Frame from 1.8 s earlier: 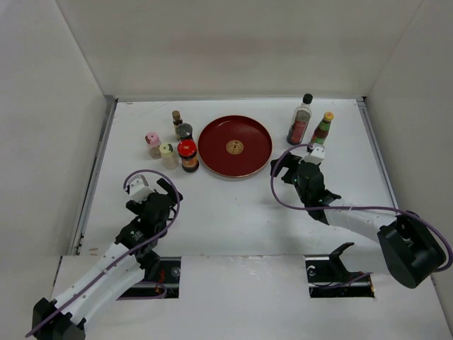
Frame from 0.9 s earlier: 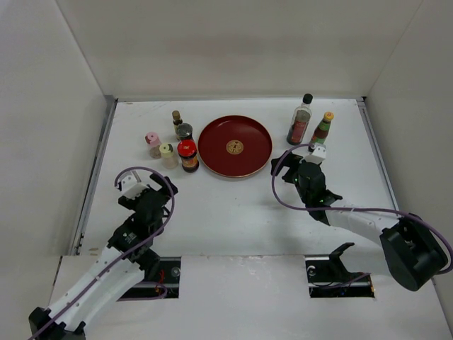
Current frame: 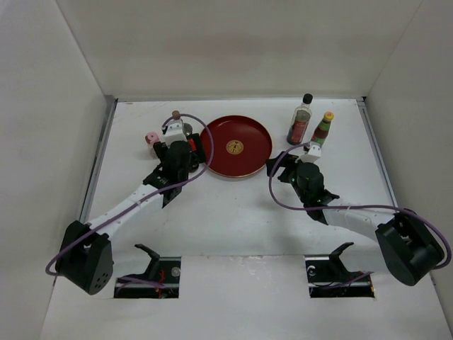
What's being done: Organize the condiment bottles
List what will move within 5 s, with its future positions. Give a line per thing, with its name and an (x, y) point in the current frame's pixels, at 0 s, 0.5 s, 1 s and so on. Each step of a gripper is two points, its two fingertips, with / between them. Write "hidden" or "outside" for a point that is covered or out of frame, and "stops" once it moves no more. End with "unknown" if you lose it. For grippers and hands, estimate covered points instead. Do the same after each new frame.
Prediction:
red-lidded sauce jar: (188, 156) hidden hidden (188, 157) (203, 136) (220, 127) (226, 123) stops
shaker with pale yellow cap: hidden (168, 157) (168, 157) hidden (168, 157) (168, 157) (168, 157) hidden hidden hidden (205, 138)
robot's left gripper: (176, 152)/(199, 147) (179, 151)/(200, 146) (181, 148)/(200, 144) (179, 152)/(194, 149) (194, 126)/(211, 124) (220, 117)/(234, 115) (219, 109)/(239, 108) (174, 134)/(194, 128) (158, 160)/(176, 151) (165, 147)/(173, 143) (175, 146)/(185, 143)

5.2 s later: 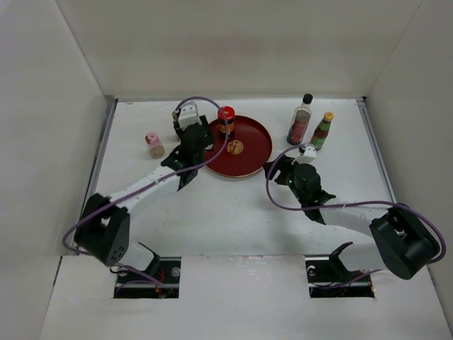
glass jar with dark grey lid: hidden (185, 140) (185, 140) hidden hidden (188, 139) (196, 135) (228, 138) stops
robot's left gripper: (196, 130)/(206, 127) (211, 126)/(221, 124) (203, 125)/(222, 121) (198, 123)/(218, 119) (176, 130)/(197, 124) (179, 128)/(192, 124) (183, 124)/(197, 121) (223, 125)/(237, 124) (220, 124)/(241, 122) (168, 97)/(185, 90) (169, 114)/(183, 109)

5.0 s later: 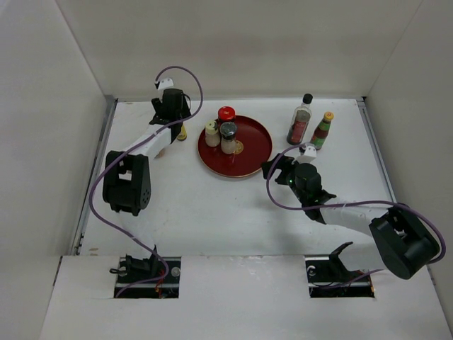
small yellow-label bottle: (179, 126) (179, 126) (176, 129) (195, 128) (208, 141) (212, 143) (212, 143) (212, 143) (212, 143) (212, 143) hidden
shaker with pink cap: (154, 145) (154, 145) (154, 145) (154, 145) (154, 145) (154, 145) (154, 145) (154, 145) (156, 145) (175, 158) (224, 154)
robot's left gripper: (170, 113)/(182, 109) (172, 113)/(179, 110) (172, 115)/(176, 114) (187, 111)/(193, 109) (205, 126)/(210, 126) (209, 127)/(222, 126) (182, 128)/(204, 123) (140, 143)/(157, 130) (149, 137)/(157, 132) (168, 152)/(177, 147) (222, 143)/(232, 142)

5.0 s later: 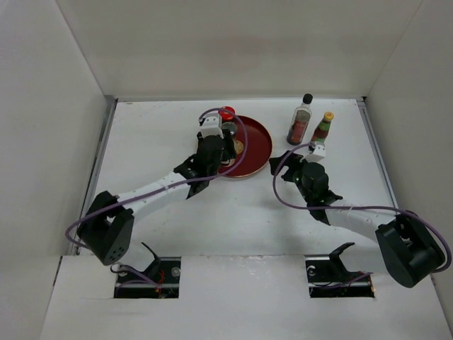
tall black-capped bottle: (299, 120) (299, 120) (299, 120) (299, 120) (299, 120) (301, 116) (270, 105) (250, 114) stops
robot's left gripper: (222, 143)/(232, 142) (224, 149)/(234, 148) (212, 149)/(236, 148) (167, 169)/(188, 161) (168, 172)/(188, 163) stops
robot's right gripper: (270, 159)/(288, 163) (282, 159)/(282, 159) (273, 145)/(291, 148) (297, 93)/(322, 100) (299, 101)/(311, 103) (300, 96)/(309, 97) (271, 79)/(281, 79) (249, 93)/(258, 92) (243, 98)/(258, 98) (245, 93)/(270, 93) (321, 106)/(345, 117)

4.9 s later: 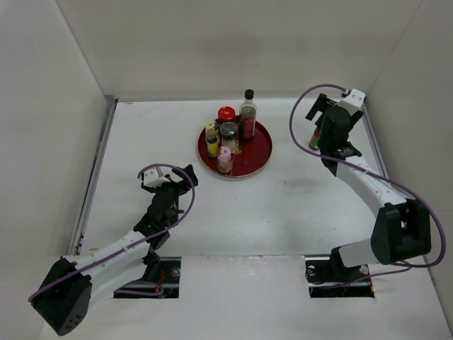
green-label sauce bottle: (321, 132) (321, 132) (317, 134) (278, 138) (254, 140) (249, 145) stops
robot's left gripper: (170, 173)/(190, 164) (172, 174)/(192, 165) (172, 174)/(193, 165) (172, 174)/(192, 165) (172, 174)/(191, 165) (173, 175)/(192, 165) (172, 173)/(192, 164) (172, 175)/(192, 166) (170, 178)/(190, 168) (169, 181)/(188, 170) (170, 184)/(189, 172)
robot's right gripper: (317, 105)/(340, 115) (318, 115)/(338, 122) (324, 118)/(334, 121) (283, 106)/(294, 107) (251, 128)/(261, 127) (245, 133)/(255, 132) (239, 128)/(263, 126) (265, 112)/(292, 115) (297, 162)/(318, 171) (294, 165)/(314, 174) (292, 166)/(312, 175)

